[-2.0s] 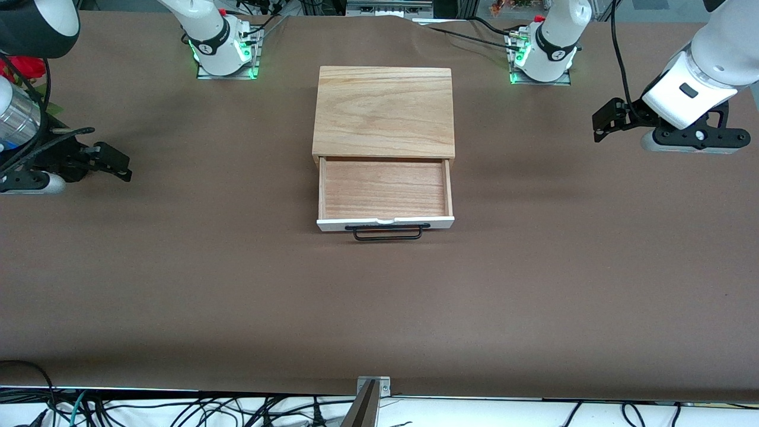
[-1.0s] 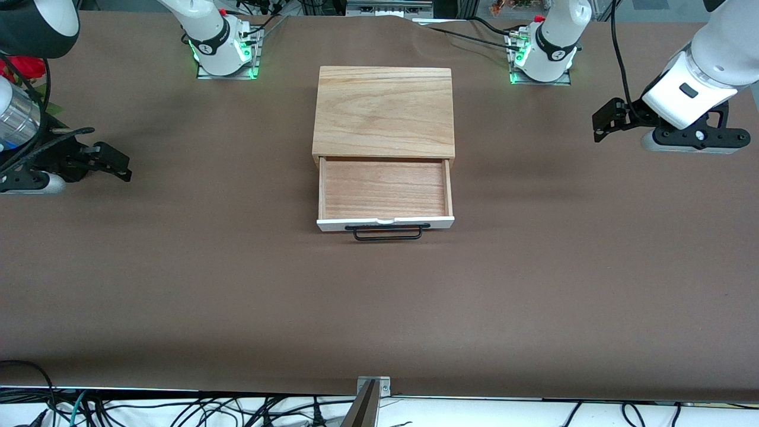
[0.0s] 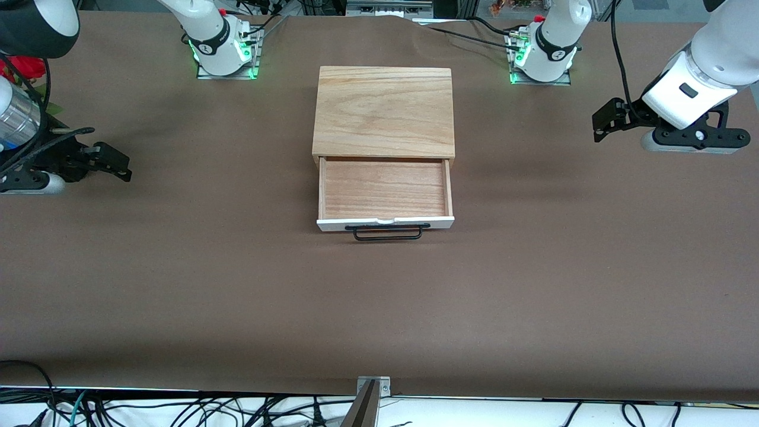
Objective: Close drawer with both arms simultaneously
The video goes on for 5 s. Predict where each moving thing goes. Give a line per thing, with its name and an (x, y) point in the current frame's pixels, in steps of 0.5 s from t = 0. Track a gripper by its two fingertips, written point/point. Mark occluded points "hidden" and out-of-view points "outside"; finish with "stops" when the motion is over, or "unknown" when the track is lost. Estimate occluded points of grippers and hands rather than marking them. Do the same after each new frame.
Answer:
robot's left gripper: (596, 138)/(644, 140) (596, 138)/(644, 140) (596, 138)/(644, 140) (594, 138)/(642, 141) (566, 143)/(612, 149) (481, 184)/(520, 196) (433, 228)/(466, 237) (416, 248)/(445, 251) (405, 235)/(433, 238) (404, 225)/(432, 229) (404, 220)/(432, 224)
robot's right gripper: (82, 177)/(127, 178) (82, 177)/(127, 178) (82, 177)/(127, 178) (85, 178)/(130, 178) (136, 193)/(178, 190) (171, 204)/(209, 200) (231, 227)/(261, 221) (275, 240)/(303, 232) (301, 242)/(325, 233) (323, 238)/(347, 228) (333, 233)/(356, 223)

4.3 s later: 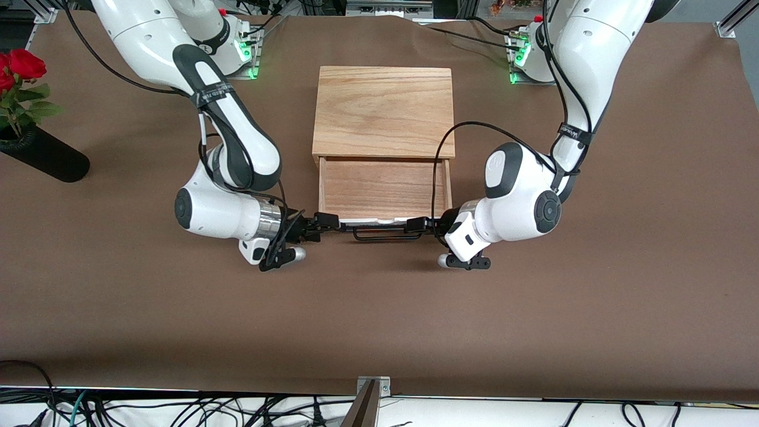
wooden drawer with white front: (385, 192) (385, 185) (385, 178) (384, 170) (384, 160) (384, 148) (384, 140) stops
robot's left gripper: (405, 229)/(432, 232) (404, 223)/(432, 227) (403, 215)/(431, 219) (402, 205)/(430, 209) (403, 190)/(431, 195) (404, 183)/(432, 188) (399, 172)/(426, 177) (396, 167)/(424, 172) (395, 163)/(423, 167) (395, 162)/(423, 166) (407, 176)/(434, 180)
robot's right gripper: (320, 238)/(344, 229) (327, 236)/(351, 226) (337, 227)/(360, 216) (344, 211)/(366, 200) (352, 201)/(374, 189) (355, 193)/(378, 183) (355, 188)/(378, 178) (355, 182)/(378, 174) stops

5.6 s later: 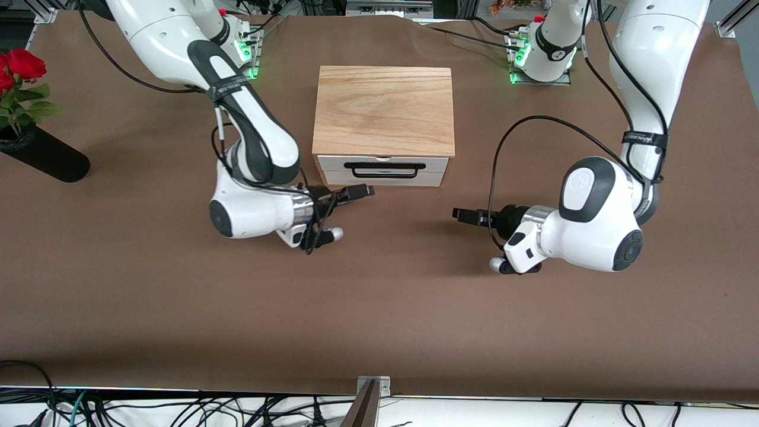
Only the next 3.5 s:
robot's left gripper: (453, 211)/(480, 213) (506, 223)/(543, 229) (558, 206)/(604, 212) (595, 165)/(643, 167) (609, 149)/(656, 149) stops
robot's right gripper: (349, 199)/(372, 190) (307, 239)/(331, 232) (256, 266)/(286, 257) (136, 279)/(175, 269) (57, 221)/(105, 213) (62, 183)/(109, 181) (70, 184)/(117, 181) (71, 184)/(117, 181)

